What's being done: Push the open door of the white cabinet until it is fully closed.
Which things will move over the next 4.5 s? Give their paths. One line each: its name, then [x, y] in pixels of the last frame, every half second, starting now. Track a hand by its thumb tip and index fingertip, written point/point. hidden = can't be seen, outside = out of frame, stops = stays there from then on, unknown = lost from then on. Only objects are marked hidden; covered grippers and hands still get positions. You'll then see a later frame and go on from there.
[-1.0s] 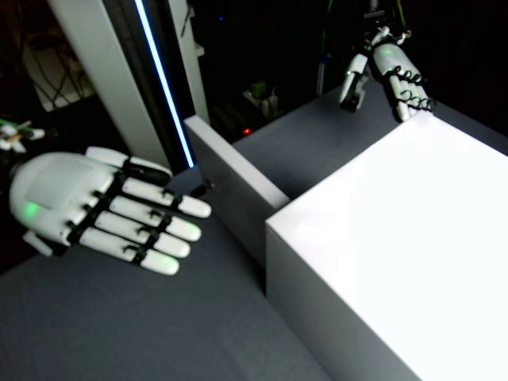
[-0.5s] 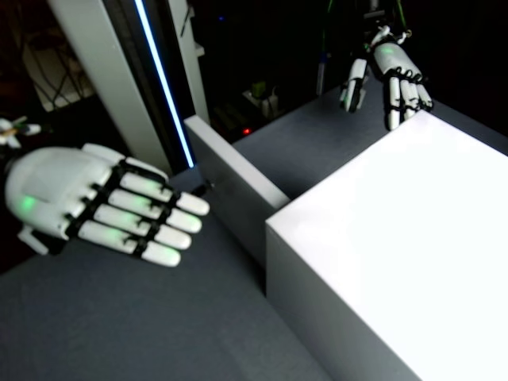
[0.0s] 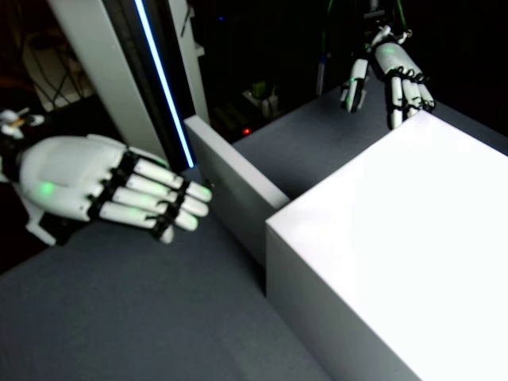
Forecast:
white cabinet door: [235, 193] [235, 193] [260, 182] [284, 176] [305, 176] [315, 178] hidden hidden hidden hidden
left robot hand: [167, 167]/[211, 197] [174, 155]/[219, 185] [194, 142]/[243, 167] [217, 137]/[267, 155] [238, 138]/[289, 151] [260, 148]/[313, 160] [271, 149]/[328, 162] [254, 137]/[312, 150] [212, 144]/[266, 163] [187, 160]/[238, 181]
right robot hand: [350, 110]/[396, 128] [351, 111]/[398, 128] [353, 109]/[403, 124] [356, 107]/[408, 119] [357, 107]/[410, 118] [359, 106]/[413, 116] [360, 106]/[414, 115] [361, 104]/[414, 114] [361, 102]/[417, 107] [361, 101]/[425, 96]

